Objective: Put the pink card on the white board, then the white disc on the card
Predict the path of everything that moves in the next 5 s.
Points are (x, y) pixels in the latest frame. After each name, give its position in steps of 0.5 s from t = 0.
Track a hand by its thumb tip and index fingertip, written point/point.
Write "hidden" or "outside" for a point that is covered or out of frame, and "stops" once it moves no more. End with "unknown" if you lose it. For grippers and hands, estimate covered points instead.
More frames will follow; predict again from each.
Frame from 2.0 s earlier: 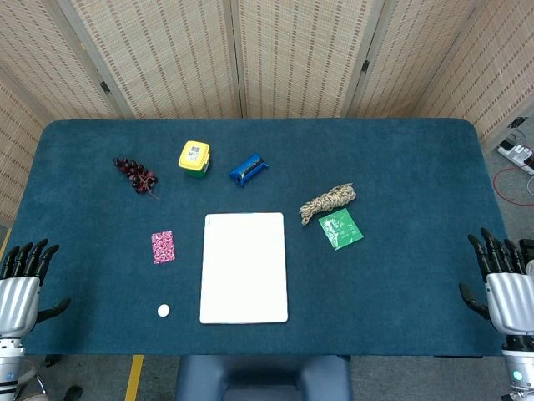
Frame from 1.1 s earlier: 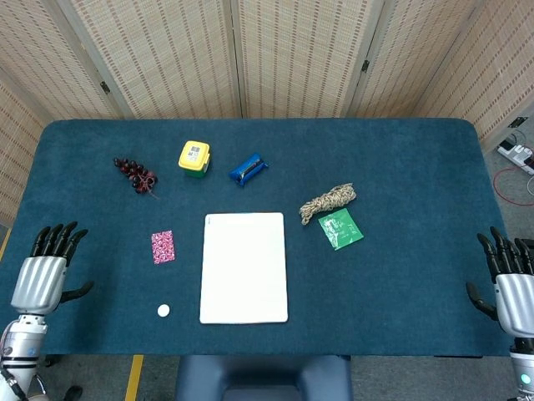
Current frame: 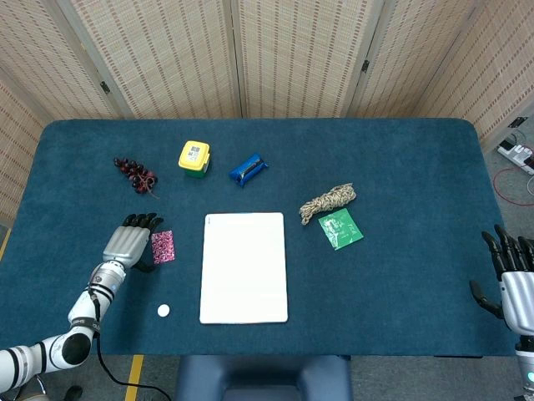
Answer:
pink patterned card: (163, 247) (163, 247) (163, 247) (163, 247) (163, 247) (166, 246) (180, 245) (221, 252) (227, 256) stops
left robot hand: (154, 268)/(163, 220) (162, 269)/(169, 230) (163, 268)/(167, 231) (163, 268)/(166, 231) (164, 267)/(166, 231) (165, 264)/(169, 231) (174, 263)/(184, 229) (213, 268)/(229, 236) (216, 271)/(232, 236) (206, 272)/(222, 230) (173, 283)/(190, 251)
right robot hand: (471, 282)/(483, 233) (473, 283)/(486, 234) (475, 285)/(488, 236) (474, 285)/(488, 235) (476, 286)/(489, 237) (476, 287)/(489, 238) (476, 289)/(489, 239) (480, 291)/(495, 242) (481, 290)/(496, 242) (477, 287)/(491, 238) (471, 286)/(484, 236)

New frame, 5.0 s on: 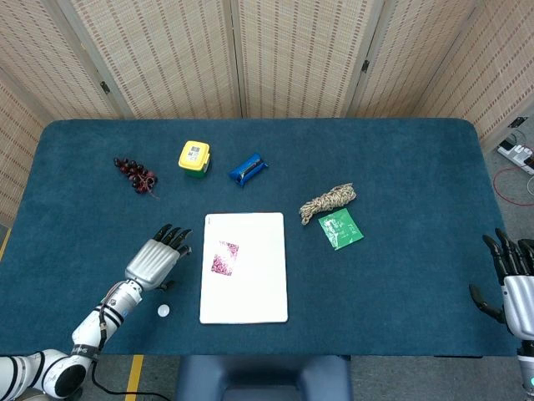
small white disc: (164, 311) (164, 311) (164, 311) (164, 311) (164, 311) (166, 303) (187, 277) (215, 259) (227, 256) stops
left robot hand: (173, 283)/(190, 251) (160, 312)/(176, 285) (159, 318)/(174, 297) (160, 318)/(172, 297) (160, 318)/(171, 299) (163, 310)/(173, 290) (183, 285)/(193, 264) (210, 268)/(220, 248) (223, 265)/(232, 245) (224, 264)/(235, 240) (189, 249)/(197, 209)
right robot hand: (471, 286)/(484, 236) (468, 287)/(480, 238) (469, 290)/(481, 241) (470, 291)/(483, 241) (470, 290)/(482, 241) (471, 290)/(484, 241) (475, 291)/(489, 242) (480, 292)/(495, 243) stops

